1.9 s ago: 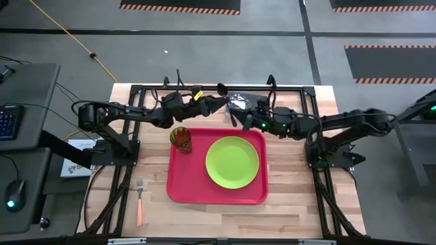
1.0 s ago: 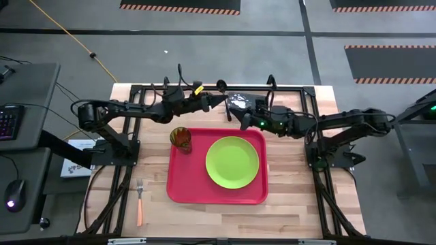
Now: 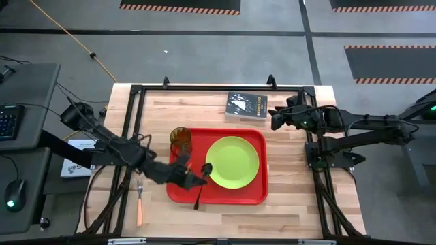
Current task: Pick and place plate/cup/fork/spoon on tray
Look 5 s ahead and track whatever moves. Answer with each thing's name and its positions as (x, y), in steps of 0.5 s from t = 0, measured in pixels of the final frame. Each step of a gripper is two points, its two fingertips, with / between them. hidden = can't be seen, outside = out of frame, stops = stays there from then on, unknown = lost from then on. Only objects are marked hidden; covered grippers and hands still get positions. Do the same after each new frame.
metal spoon: (202, 186) (193, 182) (184, 178) (181, 176) (181, 175) (181, 174) (182, 175) (182, 176) (183, 182) (191, 178) (203, 166)
robot's left gripper: (206, 183)/(206, 183) (187, 176)/(187, 176) (182, 175)/(182, 175) (181, 171)/(181, 171) (177, 171)/(180, 170) (176, 170)/(180, 170) (180, 169)/(184, 169) (183, 170)/(183, 170) (186, 179)/(186, 179) (198, 168)/(198, 168) (220, 152)/(220, 152)
robot's right gripper: (268, 110)/(274, 108) (266, 112)/(272, 110) (261, 113)/(267, 112) (260, 115)/(265, 113) (260, 114)/(265, 113) (260, 114)/(266, 113) (260, 114)/(265, 113) (260, 114)/(266, 113) (255, 119)/(260, 117) (236, 142)/(234, 140) (223, 146)/(222, 144)

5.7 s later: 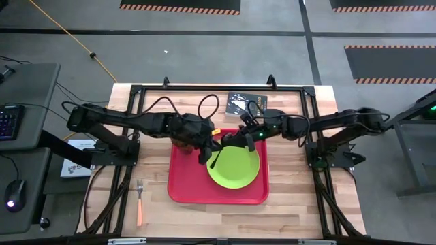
metal spoon: (220, 150) (238, 128) (233, 117) (234, 118) (234, 116) (229, 124) (222, 144) (223, 152) (223, 156) (223, 156) hidden
robot's left gripper: (222, 147)/(222, 148) (217, 123)/(219, 132) (225, 116)/(229, 129) (224, 114)/(228, 123) (227, 121)/(227, 121) (222, 121)/(222, 121) (214, 136)/(214, 136) (209, 140)/(209, 140) stops
robot's right gripper: (223, 143)/(223, 143) (243, 118)/(243, 118) (240, 110)/(240, 110) (239, 112)/(239, 112) (239, 112)/(239, 112) (252, 102)/(256, 103) (263, 99)/(267, 100) (260, 104)/(264, 104) (232, 153)/(235, 150) (222, 165)/(220, 157) (214, 168)/(212, 159)

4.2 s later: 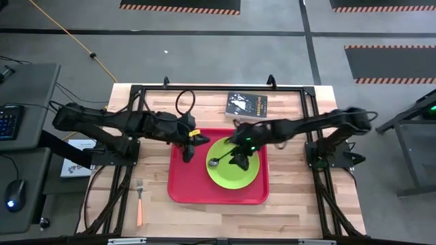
robot's left gripper: (209, 141)/(209, 141) (209, 138)/(209, 138) (211, 137)/(211, 137) (212, 136)/(212, 136) (212, 135)/(212, 135) (212, 135)/(212, 135) (212, 135)/(212, 135) (198, 148)/(198, 148) (196, 165)/(197, 169) (205, 159)/(206, 170) (205, 156)/(205, 166)
robot's right gripper: (229, 164)/(231, 157) (218, 168)/(216, 160) (214, 170)/(213, 162) (213, 163)/(213, 160) (214, 162)/(214, 162) (214, 155)/(214, 155) (215, 157)/(215, 157) stops

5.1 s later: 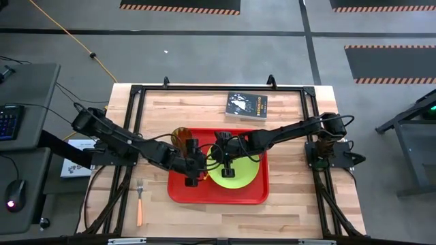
metal spoon: hidden hidden hidden hidden hidden (202, 166) (202, 176) (211, 175) (214, 173) (216, 171) (219, 167)
robot's left gripper: (205, 157)/(206, 167) (208, 157)/(209, 168) (210, 157)/(210, 160) (210, 157)/(210, 157) (205, 151)/(205, 151) (194, 159)/(194, 159) (180, 172)/(180, 172) (191, 172)/(191, 172) (196, 170)/(196, 170) (195, 171)/(195, 171) (197, 167)/(197, 167)
robot's right gripper: (215, 159)/(215, 159) (214, 159)/(214, 159) (214, 159)/(214, 159) (218, 153)/(218, 153) (240, 137)/(242, 130) (250, 144)/(252, 135) (230, 155)/(229, 149) (225, 174)/(223, 171) (224, 180)/(222, 176) (218, 171)/(216, 168) (221, 176)/(219, 174)

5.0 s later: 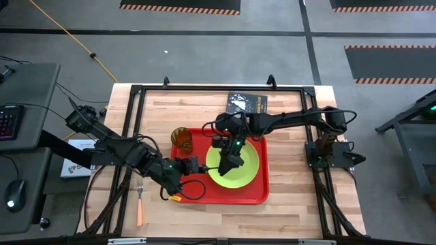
metal spoon: (219, 167) (227, 169) (235, 170) (238, 166) (221, 164) (211, 154) (205, 159) (200, 169) (193, 171) (187, 174) (182, 175)
robot's left gripper: (197, 167)/(197, 167) (198, 167)/(197, 168) (196, 156)/(192, 163) (190, 145)/(190, 155) (187, 137)/(188, 147) (176, 121)/(178, 131) (172, 117)/(173, 127) stops
robot's right gripper: (221, 176)/(219, 174) (222, 175)/(222, 175) (242, 173)/(242, 173) (246, 166)/(246, 166) (229, 169)/(229, 169) (208, 161)/(208, 161) (201, 162)/(201, 162) (195, 171)/(195, 171) (178, 178)/(178, 178) stops

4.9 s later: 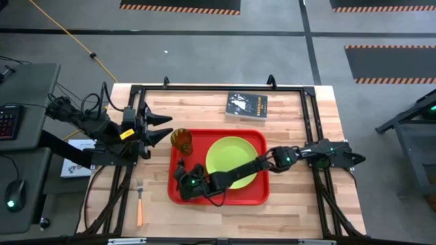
red tray: (218, 167) (218, 167) (218, 167) (218, 167) (218, 167) (218, 167) (219, 166) (225, 165) stops
robot's right gripper: (175, 177)/(176, 177) (174, 176)/(177, 179) (174, 176)/(178, 179) (176, 176)/(179, 178) (175, 176)/(178, 177) (174, 175)/(179, 177) (170, 173)/(181, 177) (176, 173)/(187, 176) (176, 173)/(188, 176) (177, 172)/(189, 174) (182, 175)/(194, 169)

